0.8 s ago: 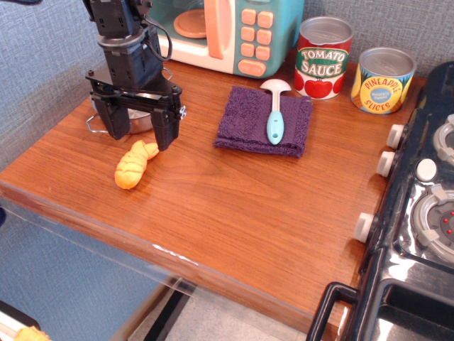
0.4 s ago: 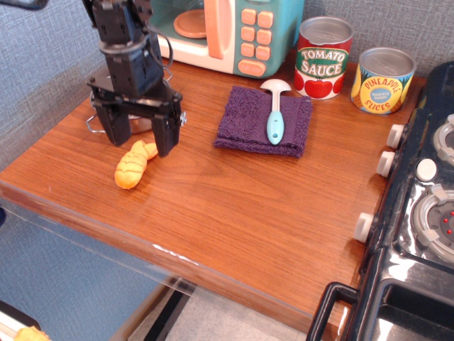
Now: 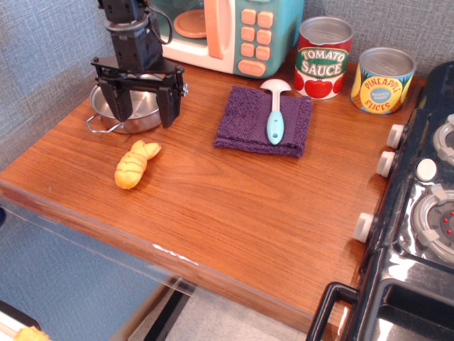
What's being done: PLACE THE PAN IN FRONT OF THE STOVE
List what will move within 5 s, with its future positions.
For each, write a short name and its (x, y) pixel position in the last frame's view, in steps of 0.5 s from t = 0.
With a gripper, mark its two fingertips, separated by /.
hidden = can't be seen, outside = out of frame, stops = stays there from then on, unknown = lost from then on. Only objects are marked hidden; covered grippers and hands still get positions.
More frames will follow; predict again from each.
small silver pan: (130, 104) (130, 104) (126, 104) (122, 104) (113, 106) (123, 146) (210, 220) (223, 208) (232, 201) stops
black robot gripper: (123, 119)/(167, 126) (128, 109)/(171, 115) (135, 110)/(167, 116) (143, 113)/(162, 120) (140, 112)/(152, 119) (153, 152)/(166, 161) (237, 244)/(248, 256) (248, 234)/(259, 245) (251, 223)/(268, 237) (242, 211)/(275, 235) (207, 178)/(252, 197)

